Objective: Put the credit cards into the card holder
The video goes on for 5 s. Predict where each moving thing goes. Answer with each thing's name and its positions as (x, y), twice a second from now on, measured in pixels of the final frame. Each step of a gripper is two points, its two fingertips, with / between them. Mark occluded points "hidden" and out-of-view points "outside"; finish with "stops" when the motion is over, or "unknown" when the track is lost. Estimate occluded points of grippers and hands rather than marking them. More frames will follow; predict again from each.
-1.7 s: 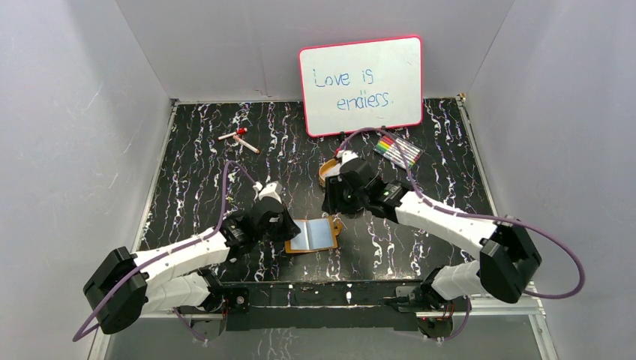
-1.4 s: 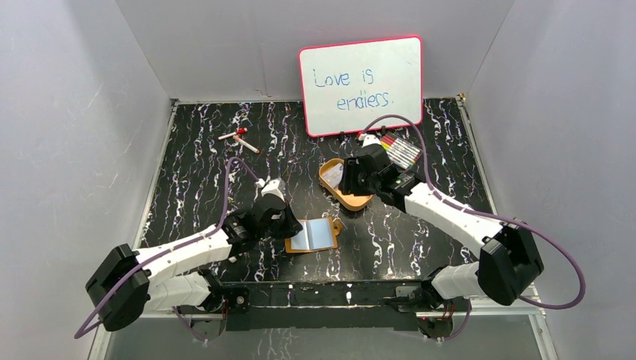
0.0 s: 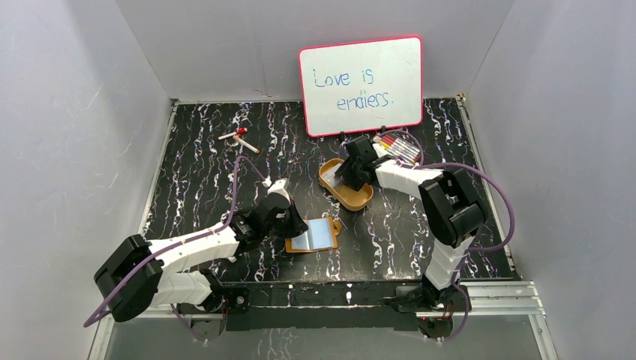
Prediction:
robot's right gripper: (338, 176)/(347, 183) (341, 179)/(347, 184) (345, 185)/(349, 188) (342, 179)/(352, 186) (340, 174)/(348, 181) (339, 177)/(345, 182) (341, 179)/(346, 182) (343, 179)/(344, 180) (342, 175)/(343, 176) (344, 174)/(344, 174) (348, 160)/(348, 160)

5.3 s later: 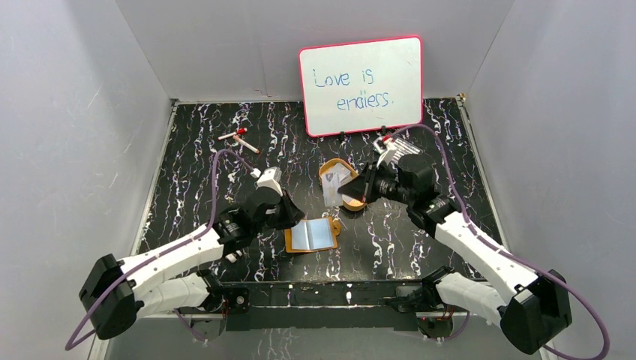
silver credit card: (333, 191) (325, 232) (321, 230) (315, 229) (318, 233) (314, 233) (310, 233) (308, 234) (306, 235) (304, 236) (300, 237)
robot's left gripper: (302, 214)/(303, 214) (301, 228)/(302, 228) (292, 241)/(293, 240) (289, 243)/(290, 243) (289, 243)/(290, 243) (289, 243)/(290, 243) (289, 243)/(290, 243) (289, 243)/(290, 243) (285, 244)/(286, 244) stops
robot's right gripper: (339, 189)/(339, 189) (333, 230)/(333, 230) (327, 230)/(327, 230) (319, 227)/(319, 227) (319, 231)/(319, 231) (317, 233)/(317, 233) (312, 233)/(312, 233) (306, 235)/(306, 235) (306, 237)/(308, 238) (304, 237)/(308, 238) (297, 240)/(302, 240)

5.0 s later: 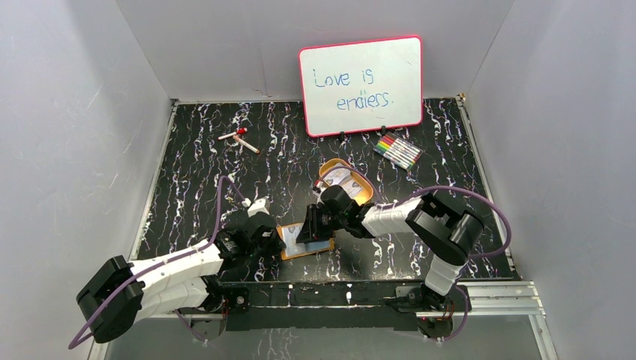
robot's right gripper: (297, 240)/(302, 240) (295, 239)/(303, 239) (293, 243)/(300, 242) (298, 233)/(309, 231) (316, 238)/(326, 237) (321, 239)/(331, 238) (317, 240)/(327, 239) (310, 238)/(319, 237) (304, 239)/(313, 238) (295, 240)/(303, 239) (286, 243)/(292, 241)

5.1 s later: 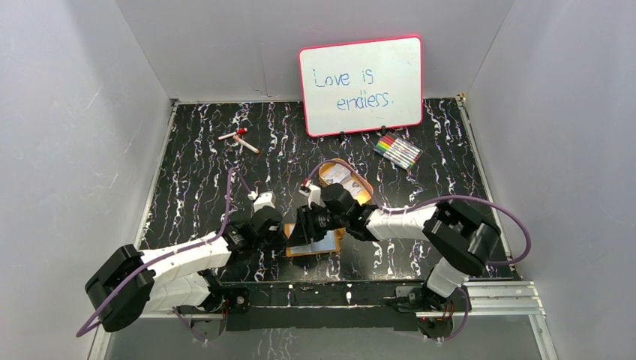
robot's left gripper: (286, 238)/(287, 238) (285, 238)/(286, 238) (286, 239)/(287, 239) (287, 238)/(287, 238) (287, 237)/(288, 237) (298, 227)/(299, 227) (289, 225)/(290, 225) (299, 219)/(300, 219) (303, 232)/(304, 232) stops
robot's right gripper: (286, 243)/(292, 241) (315, 229)/(325, 228) (322, 237)/(333, 237) (319, 237)/(329, 237) (316, 235)/(325, 235) (316, 233)/(323, 233) (318, 234)/(322, 234) (318, 234)/(325, 234) stops

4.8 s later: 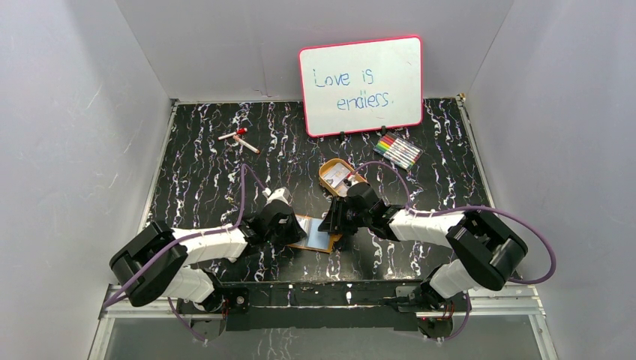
robot's left gripper: (305, 235)/(306, 234) (304, 235)/(305, 235) (304, 235)/(305, 235) (303, 236)/(303, 236) (302, 237)/(303, 237) (298, 237)/(299, 236) (288, 230)/(289, 229) (274, 226)/(275, 225) (275, 222)/(276, 222) (284, 220)/(285, 220) (288, 220)/(289, 220)
robot's right gripper: (319, 228)/(328, 230) (315, 230)/(324, 232) (309, 226)/(317, 227) (304, 223)/(311, 226) (301, 225)/(308, 228) (303, 228)/(308, 230) (297, 225)/(304, 227) (286, 230)/(293, 232) (294, 214)/(302, 214) (346, 176)/(356, 182) (343, 172)/(352, 182)

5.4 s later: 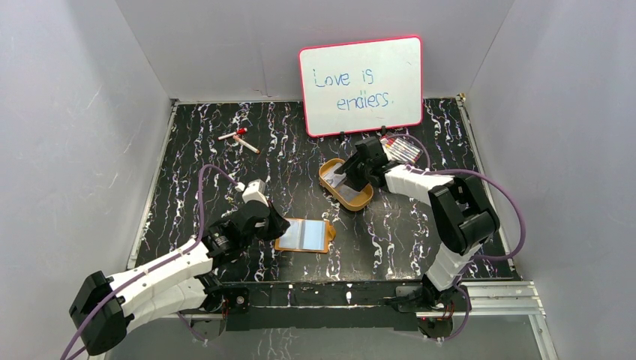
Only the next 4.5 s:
silver credit card: (337, 177) (337, 177) (337, 177) (337, 177) (338, 176) (339, 174) (340, 166) (319, 193) (315, 220) (315, 233)
robot's left gripper: (287, 223)/(289, 223) (287, 224)/(288, 224) (287, 224)/(288, 224) (287, 224)/(288, 224) (287, 224)/(288, 224) (286, 224)/(287, 224) (285, 224)/(286, 224) (279, 222)/(280, 222) (270, 237)/(271, 236) (275, 246)/(276, 245)
robot's right gripper: (337, 172)/(346, 182) (336, 177)/(343, 184) (338, 180)/(344, 185) (341, 182)/(344, 185) (342, 180)/(342, 180) (344, 175)/(344, 175) (347, 170)/(347, 170) (327, 194)/(327, 194) (322, 233)/(322, 233) (318, 232)/(318, 232)

